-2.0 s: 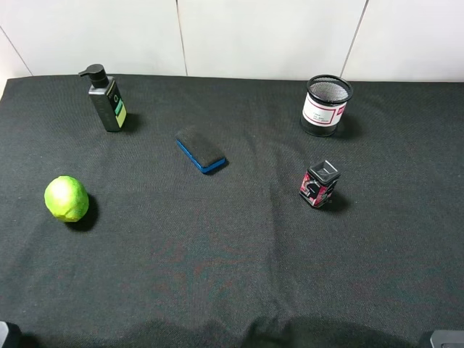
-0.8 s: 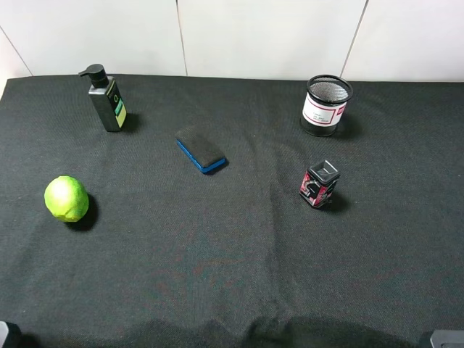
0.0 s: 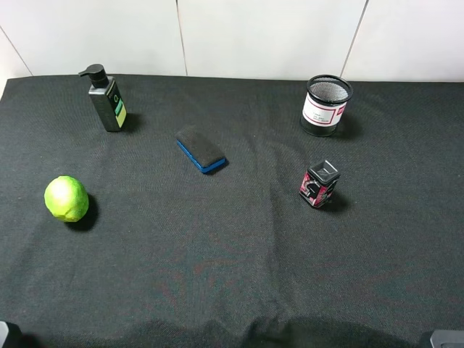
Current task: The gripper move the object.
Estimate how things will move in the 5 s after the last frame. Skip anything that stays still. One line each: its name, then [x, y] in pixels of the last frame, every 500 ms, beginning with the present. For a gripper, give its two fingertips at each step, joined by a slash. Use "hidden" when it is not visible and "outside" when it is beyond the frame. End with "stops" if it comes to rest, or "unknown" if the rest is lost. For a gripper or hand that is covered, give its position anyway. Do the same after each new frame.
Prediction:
black robot gripper: outside outside outside outside [0, 196]/[25, 186] [0, 188]/[53, 182] [0, 191]/[70, 189] [17, 204]/[84, 198] [32, 209]/[92, 203] [43, 211]/[92, 204] [45, 209]/[85, 203]

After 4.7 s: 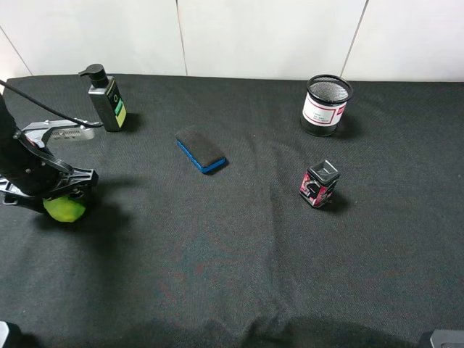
green lime: [65, 199] [63, 199] [61, 201] [48, 196] [37, 173] [52, 120] [93, 75] [149, 68] [204, 75] [235, 91] [245, 101]
black robot gripper: [45, 210]/[86, 203] [45, 209]/[85, 203] [44, 210]/[84, 204] [30, 205]/[77, 200] [20, 182]/[72, 178] [35, 128]/[88, 128] [75, 82]/[125, 83] [133, 75]/[176, 76] [190, 80]/[225, 83] [222, 96]/[255, 100] [232, 106]/[264, 108]

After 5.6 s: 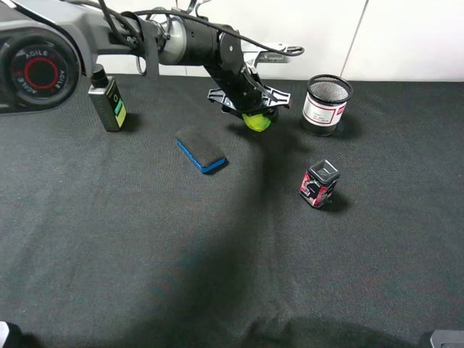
green lime: [257, 115] [264, 113] [261, 119] [266, 118] stops
black robot gripper: [245, 119]/[274, 120] [252, 117]/[281, 118] [249, 123]/[278, 124] [243, 121]/[280, 125] [238, 115]/[279, 120] [226, 102]/[268, 113] [217, 82]/[262, 98] [236, 43]/[286, 61] [257, 22]/[312, 41] outside outside

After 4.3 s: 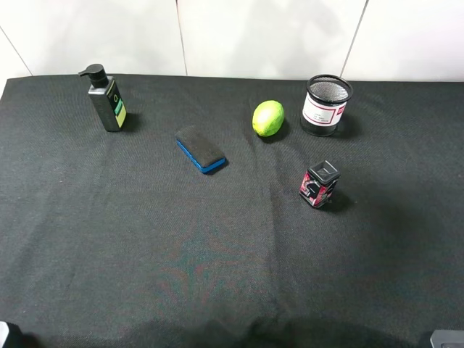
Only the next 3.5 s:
black robot gripper: outside outside [109, 128]/[133, 124] [46, 196]/[66, 180] outside outside outside outside

